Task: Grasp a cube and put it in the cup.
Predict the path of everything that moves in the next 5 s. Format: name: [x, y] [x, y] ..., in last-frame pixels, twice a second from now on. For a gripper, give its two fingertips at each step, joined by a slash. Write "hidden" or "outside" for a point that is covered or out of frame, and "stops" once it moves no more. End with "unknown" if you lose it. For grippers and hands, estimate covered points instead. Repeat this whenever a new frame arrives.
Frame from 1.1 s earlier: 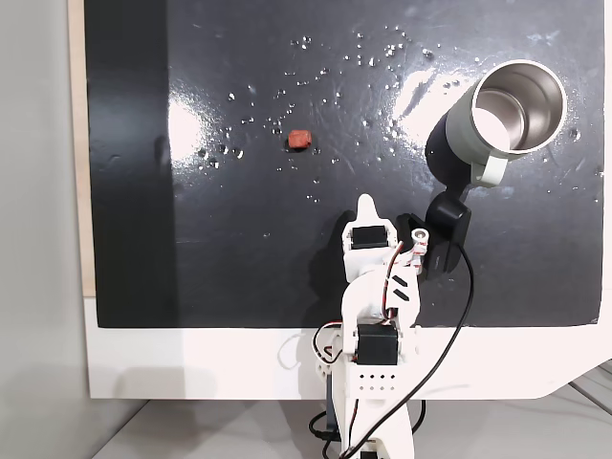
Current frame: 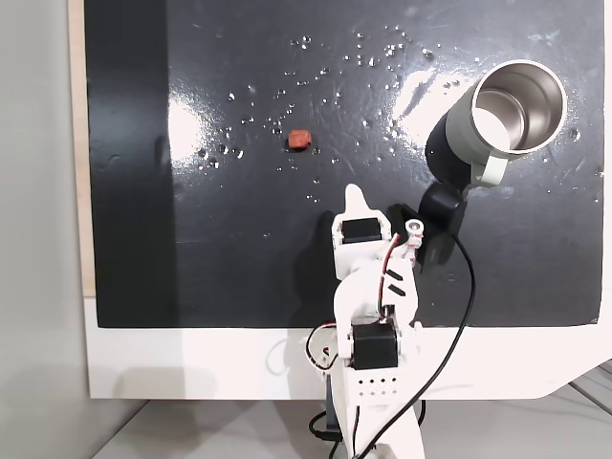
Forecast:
gripper: [357, 189]/[357, 189] [341, 143]/[341, 143] [338, 121]/[338, 121] [326, 111]/[326, 111] [306, 132]/[306, 132] [309, 141]/[281, 111] [311, 150]/[283, 122] [313, 151]/[287, 126] [313, 153]/[292, 132] [310, 154]/[301, 145] [304, 137]/[295, 126]

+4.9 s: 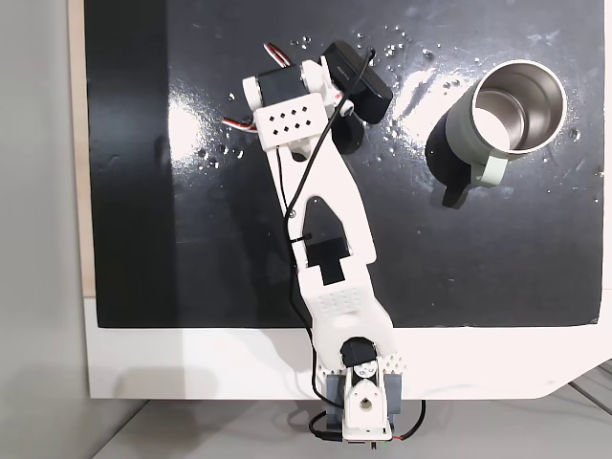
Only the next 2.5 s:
gripper: [307, 146]/[298, 136] [298, 104]/[290, 91] [320, 79]/[312, 63] [494, 69]/[497, 48] [570, 88]/[574, 69] [564, 94]/[566, 76]

